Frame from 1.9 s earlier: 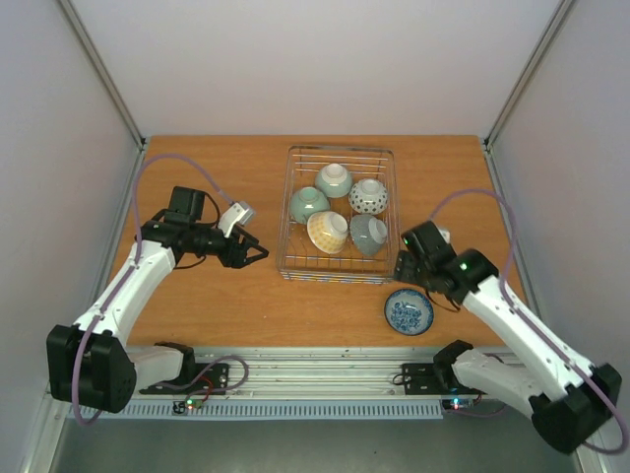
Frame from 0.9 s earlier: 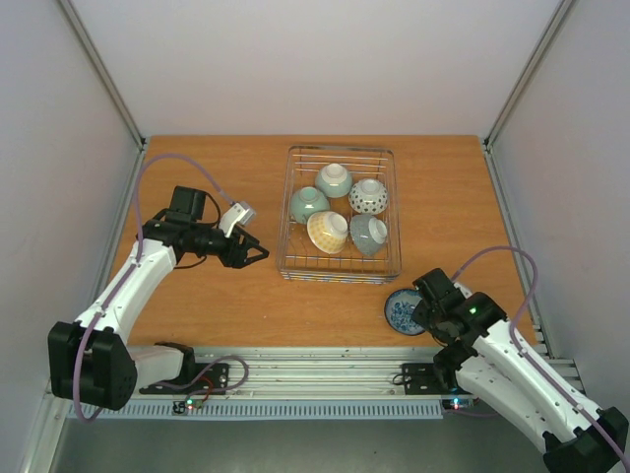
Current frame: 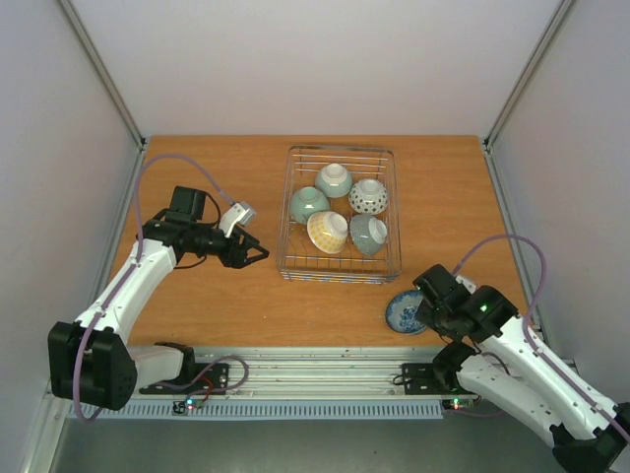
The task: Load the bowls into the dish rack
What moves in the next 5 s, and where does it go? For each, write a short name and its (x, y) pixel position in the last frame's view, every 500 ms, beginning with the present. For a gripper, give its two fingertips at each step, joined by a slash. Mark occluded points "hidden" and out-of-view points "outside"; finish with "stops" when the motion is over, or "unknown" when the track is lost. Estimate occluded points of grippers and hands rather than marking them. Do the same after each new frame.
blue floral bowl: (409, 311) (391, 296) (392, 294) (418, 318) (420, 336) (413, 343) (413, 343) (410, 340) (403, 330) (399, 324) (400, 323)
robot's right gripper: (420, 307)/(420, 307) (404, 281)/(404, 281) (364, 238)/(364, 238) (371, 242)/(371, 242) (406, 288)/(425, 288) (404, 316)/(427, 318) (399, 318)/(419, 321) (394, 323)/(411, 324) (375, 319)/(390, 318) (353, 312)/(367, 309) (376, 297)/(398, 295)

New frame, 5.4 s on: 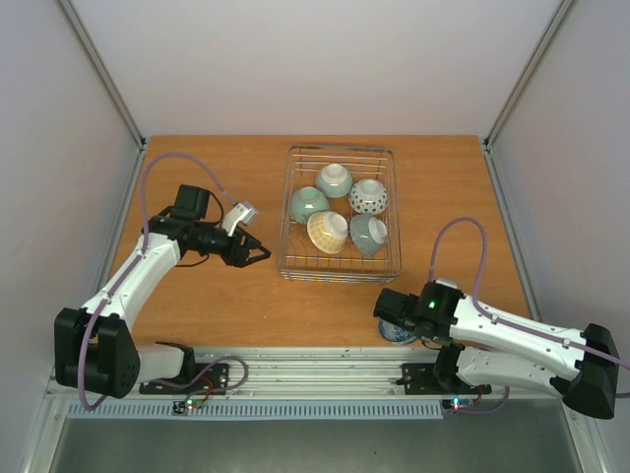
blue floral bowl: (401, 321) (411, 329) (420, 336) (421, 336) (421, 335) (411, 328) (378, 312) (349, 303) stops
robot's left gripper: (262, 242)/(270, 253) (261, 242)/(270, 253) (262, 242)/(270, 253) (261, 242)/(270, 253) (261, 242)/(270, 253) (261, 242)/(270, 253) (261, 242)/(270, 253) (262, 244)/(270, 254) (278, 261)/(284, 274) (313, 298)/(315, 316) (328, 305)/(332, 320)
robot's right gripper: (404, 319)/(429, 320) (401, 324)/(416, 324) (396, 322)/(414, 322) (385, 315)/(401, 314) (374, 318)/(384, 316) (383, 323)/(385, 322) (334, 305)/(335, 305) (296, 315)/(314, 303) (297, 306)/(325, 286) (366, 284)/(401, 274) (366, 291)/(401, 283)

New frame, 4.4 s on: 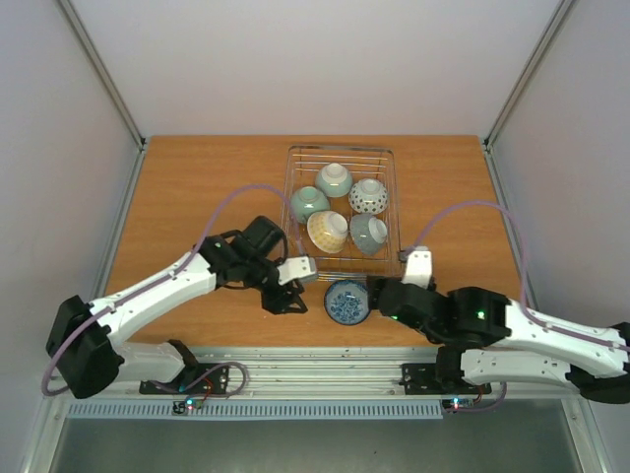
blue floral bowl: (346, 302) (348, 302) (349, 302) (351, 302) (351, 302) (351, 302) (351, 302) (350, 300) (346, 299) (341, 294) (325, 275)
robot's left gripper: (305, 291)/(307, 309) (328, 305)/(332, 320) (326, 298)/(331, 313) (334, 313)/(335, 328) (334, 311)/(333, 327) (333, 307)/(332, 324) (337, 303)/(336, 320) (339, 314)/(336, 331) (341, 318)/(340, 328) (341, 321)/(341, 321) (322, 293)/(322, 293)
robot's right gripper: (357, 284)/(391, 272) (363, 289)/(399, 281) (369, 293)/(404, 285) (371, 293)/(406, 287) (376, 294)/(410, 289) (358, 305)/(386, 300) (362, 306)/(389, 303) (379, 305)/(406, 305) (378, 305)/(405, 305) (379, 305)/(406, 303) (379, 296)/(408, 293)

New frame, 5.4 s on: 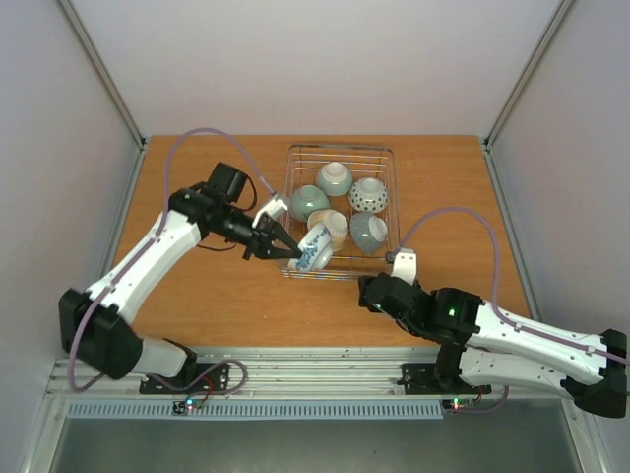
blue floral bowl: (311, 247) (309, 239) (308, 238) (307, 238) (307, 238) (304, 236) (299, 251) (301, 236) stops
robot's left gripper: (302, 253)/(302, 253) (298, 239)/(298, 239) (296, 240)/(296, 240) (296, 241)/(296, 241) (295, 240)/(295, 240) (295, 237)/(295, 237) (292, 250)/(292, 250) (294, 233)/(294, 233) stops
robot's right gripper: (351, 282)/(381, 273) (321, 261)/(353, 245) (336, 234)/(368, 219) (356, 190)/(379, 186) (343, 232)/(351, 227) (325, 251)/(330, 241) (317, 251)/(323, 242) (306, 256)/(315, 246) (308, 253)/(318, 242) (308, 252)/(317, 240) (310, 248)/(316, 236)

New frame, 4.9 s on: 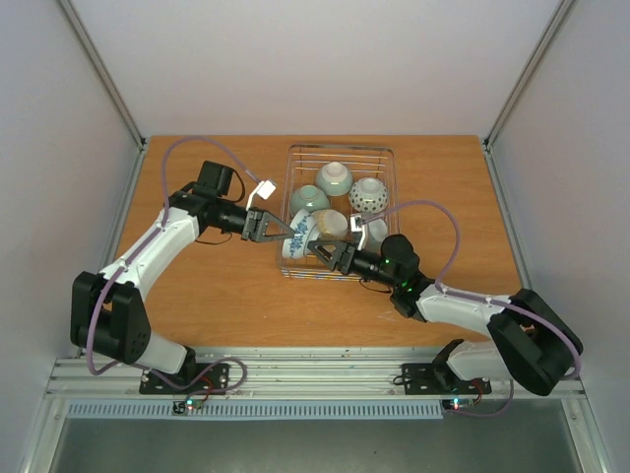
blue floral bowl: (300, 235) (300, 235) (298, 235) (298, 236) (298, 236) (297, 236) (297, 237) (296, 237) (295, 239) (293, 243) (293, 245)

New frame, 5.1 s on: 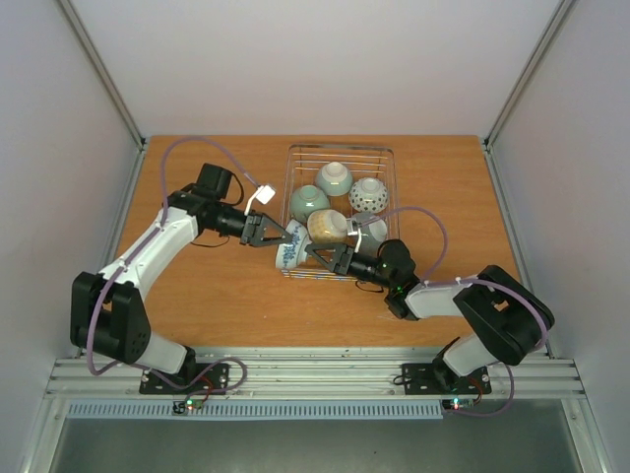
blue floral bowl: (293, 245) (292, 243) (298, 239) (313, 206) (327, 180) (332, 181) (336, 183) (341, 189) (347, 191) stops
robot's left gripper: (291, 236)/(291, 238) (286, 231)/(287, 235) (276, 224)/(280, 229) stops
robot's right gripper: (308, 252)/(311, 245) (308, 250)/(311, 242) (312, 244)/(317, 237) (324, 207)/(331, 200) (336, 174)/(347, 169) (340, 178)/(352, 174) (341, 172)/(353, 168) (341, 179)/(354, 175) (346, 175)/(358, 170) (342, 184)/(354, 178) (341, 186)/(353, 178)

